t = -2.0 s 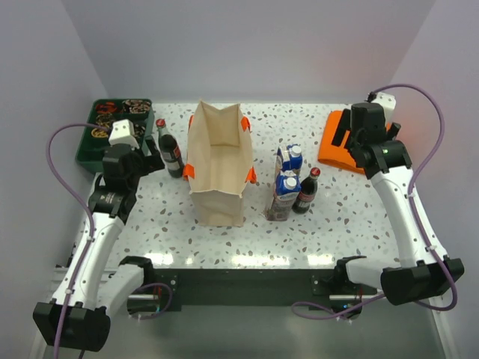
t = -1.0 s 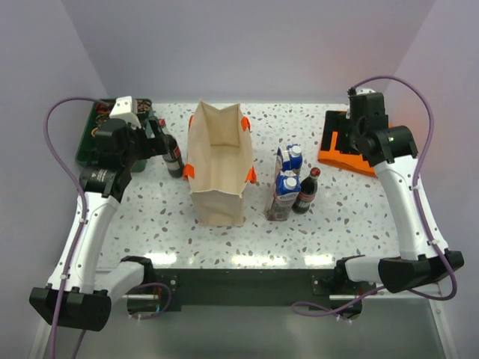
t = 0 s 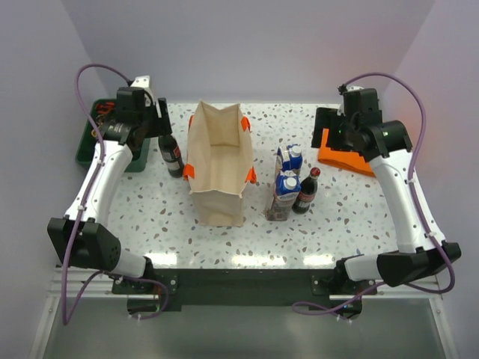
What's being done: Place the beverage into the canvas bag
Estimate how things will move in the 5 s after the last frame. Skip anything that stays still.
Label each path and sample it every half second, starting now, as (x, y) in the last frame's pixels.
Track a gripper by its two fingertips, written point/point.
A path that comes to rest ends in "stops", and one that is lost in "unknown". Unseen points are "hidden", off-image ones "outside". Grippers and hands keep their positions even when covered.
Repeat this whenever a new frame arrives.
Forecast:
cola bottle with red cap: (170, 152) (170, 152) (170, 152) (170, 152) (170, 153) (169, 142) (164, 124) (161, 113) (167, 105) (182, 100) (203, 110)
robot's left gripper: (148, 128)/(169, 125) (157, 130)/(171, 128) (161, 130)/(171, 129) (160, 129)/(169, 129) (160, 129)/(169, 129) (158, 119)/(167, 119) (149, 92)/(159, 92) (144, 76)/(154, 75) (147, 65)/(157, 65) (161, 54)/(170, 55) (187, 62)/(196, 64)
robot's right gripper: (313, 142)/(341, 144) (295, 141)/(322, 141) (294, 139)/(322, 139) (294, 138)/(321, 138) (274, 143)/(301, 140) (252, 141)/(275, 136) (250, 147)/(266, 142) (250, 148)/(253, 147) stops

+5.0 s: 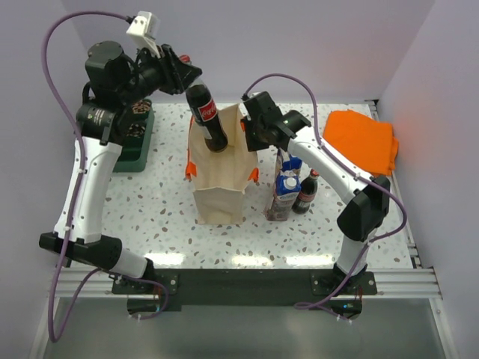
cola bottle with red cap: (205, 111) (217, 134) (228, 149) (220, 142) (221, 143) (222, 143) (224, 141) stops
robot's left gripper: (192, 65)/(200, 67) (212, 96)/(220, 98) (225, 117)/(233, 120) (214, 112)/(222, 114) (216, 110)/(224, 112) (219, 111)/(227, 113) (220, 109)/(228, 110) (221, 108)/(229, 109) (221, 105)/(229, 106) (218, 110)/(227, 111) (216, 108)/(229, 110)

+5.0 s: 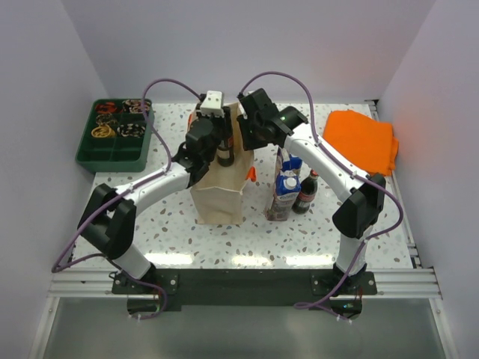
robot's left gripper: (216, 109)/(229, 110) (214, 115)/(229, 117) (207, 108)/(227, 110) (196, 100)/(222, 104) (166, 118)/(192, 119) (174, 132)/(190, 132) (188, 143)/(195, 144) (193, 148)/(194, 148) stops
robot's right gripper: (244, 147)/(249, 146) (241, 148)/(251, 146) (238, 143)/(252, 140) (251, 133)/(275, 128) (286, 141)/(314, 137) (288, 150)/(318, 145) (287, 154)/(317, 149) (282, 157)/(310, 153) (277, 162)/(303, 158) (280, 162)/(299, 159) (278, 168)/(299, 164)

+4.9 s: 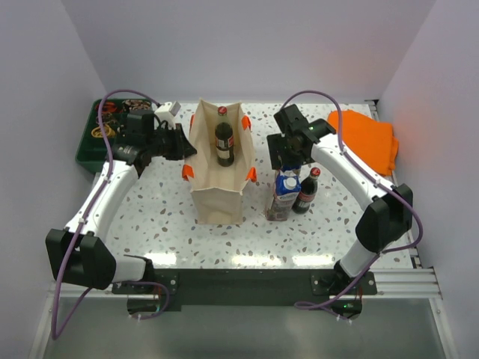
pineapple juice carton: (286, 171) (286, 171) (287, 168) (288, 152) (288, 136) (283, 129) (270, 110) (240, 121) (224, 148) (224, 153) (225, 156)
robot's right gripper: (277, 168)/(300, 164) (280, 166)/(297, 164) (282, 164)/(299, 161) (280, 144)/(298, 142) (284, 125)/(304, 123) (282, 121)/(301, 119) (277, 102)/(295, 102) (248, 107)/(265, 107) (222, 136)/(239, 132) (225, 138)/(242, 134) (214, 149)/(231, 143)

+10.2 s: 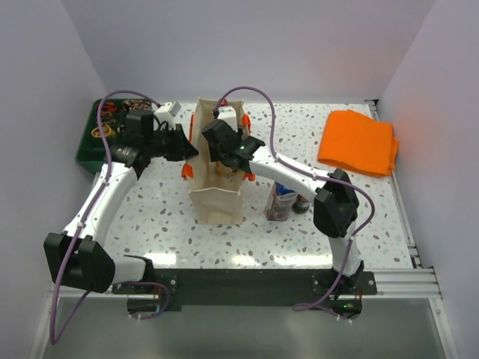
cola bottle with red cap: (225, 134) (224, 131) (223, 128) (223, 128) (223, 127) stops
robot's right gripper: (219, 150)/(234, 148) (217, 148)/(232, 145) (217, 146)/(232, 143) (216, 144)/(232, 141) (215, 141)/(230, 137) (210, 134)/(225, 130) (211, 133)/(226, 130) (214, 136)/(229, 133) (215, 136)/(230, 135) (216, 136)/(233, 134) (212, 133)/(232, 131)

